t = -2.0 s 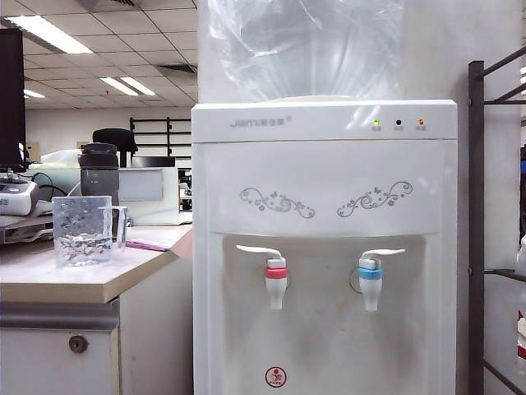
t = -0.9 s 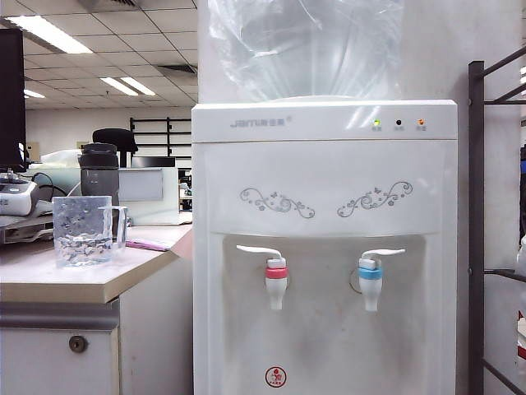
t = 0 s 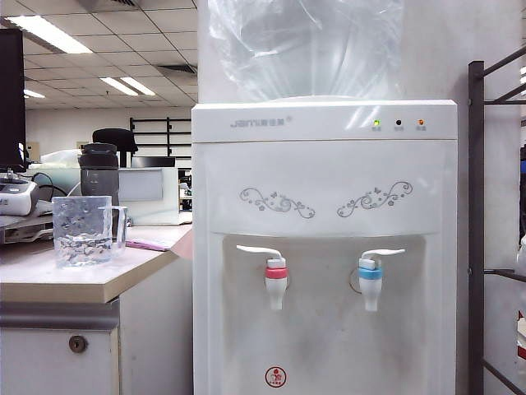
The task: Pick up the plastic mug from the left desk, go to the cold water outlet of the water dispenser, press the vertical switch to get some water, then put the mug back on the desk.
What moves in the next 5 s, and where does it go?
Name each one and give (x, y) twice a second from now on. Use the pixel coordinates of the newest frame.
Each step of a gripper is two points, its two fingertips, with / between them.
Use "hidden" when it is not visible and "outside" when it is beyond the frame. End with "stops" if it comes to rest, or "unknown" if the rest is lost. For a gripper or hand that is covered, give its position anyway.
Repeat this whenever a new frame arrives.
clear plastic mug: (86, 231) (86, 231) (86, 231) (86, 231) (86, 231) (86, 231) (86, 231) (86, 231) (88, 231) (92, 232) (102, 224)
robot's left gripper: outside outside outside outside (10, 51)/(11, 50) (70, 179)/(106, 167) (85, 206)/(126, 195) (106, 221)/(144, 211) (110, 232)/(148, 224) (112, 221)/(150, 213) (131, 226)/(145, 223)

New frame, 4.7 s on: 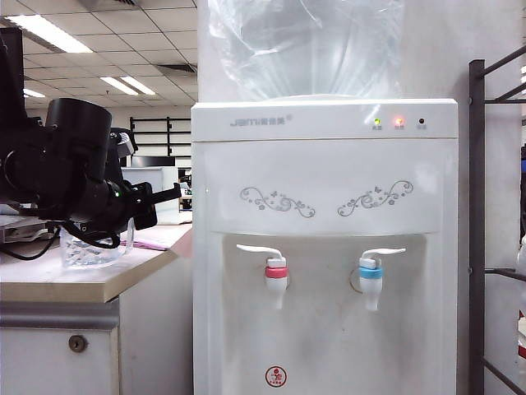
clear plastic mug: (94, 233) (108, 217) (120, 189) (127, 122) (142, 42) (217, 12) (267, 14) (312, 65) (375, 148) (394, 271) (394, 280)
robot's left gripper: (131, 226)/(145, 223) (136, 220)/(138, 220) (150, 182)/(152, 182) (157, 112)/(159, 112) outside outside outside outside (416, 56)/(418, 55) (463, 250)/(465, 250) (463, 248)/(465, 249)

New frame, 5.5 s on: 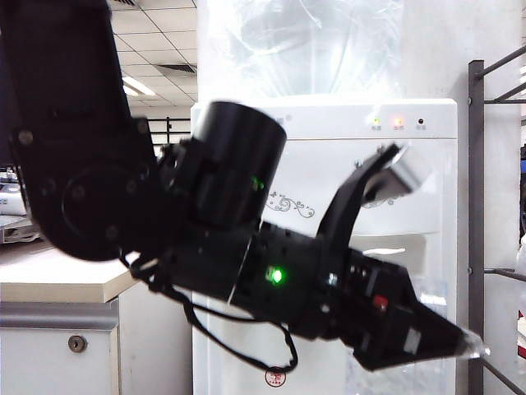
clear plastic mug: (397, 342) (390, 335) (396, 339) (396, 339) (396, 339) (397, 342) (395, 344) (383, 339) stops
robot's left gripper: (472, 312)/(474, 313) (454, 316)/(456, 317) (455, 322)/(457, 323) (455, 324)/(457, 325) (451, 319)/(453, 319) (454, 322)/(456, 322) (450, 324)/(452, 324) (432, 316)/(434, 316) (434, 314)/(436, 314) (442, 318)/(444, 319) (442, 319)/(444, 319)
robot's right gripper: outside outside outside outside outside outside outside outside outside (471, 132)/(471, 132) (461, 164)/(461, 164)

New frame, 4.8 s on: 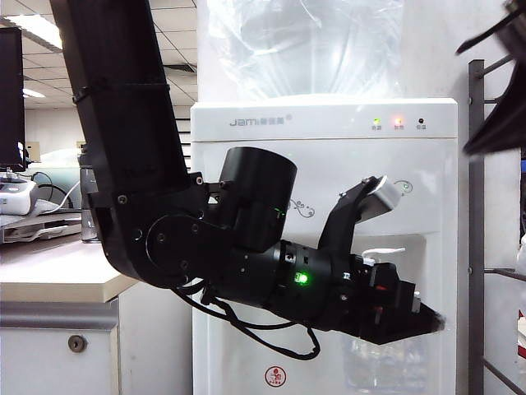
robot's right gripper: (463, 152)/(463, 152) (448, 177)/(448, 177) (440, 184)/(440, 184) (429, 196)/(429, 196) (421, 195)/(421, 195) (411, 212)/(411, 212) (388, 216)/(388, 216) (386, 222)/(386, 222) (391, 226)/(391, 226) (395, 232)/(395, 232) (391, 225)/(391, 225)

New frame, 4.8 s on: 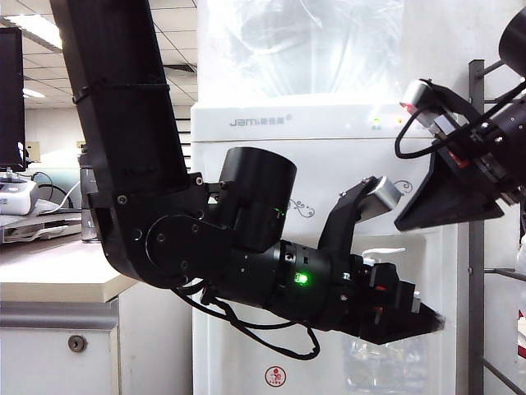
robot's right gripper: (393, 229)/(393, 229) (388, 221)/(388, 221) (386, 236)/(386, 236) (383, 241)/(383, 241) (385, 251)/(385, 251) (384, 249)/(384, 249) (384, 228)/(384, 228) (386, 237)/(386, 237) (384, 250)/(384, 250) (386, 251)/(386, 251) (391, 249)/(391, 249)

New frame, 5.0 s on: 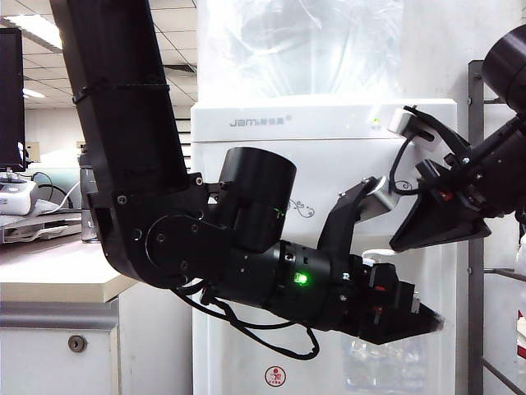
robot's right gripper: (392, 249)/(392, 249) (398, 249)/(398, 249) (399, 247)/(399, 247) (399, 232)/(399, 232) (392, 231)/(392, 231) (390, 240)/(390, 240) (388, 247)/(388, 247) (385, 253)/(385, 253) (386, 255)/(386, 255) (388, 257)/(388, 257) (388, 261)/(388, 261)

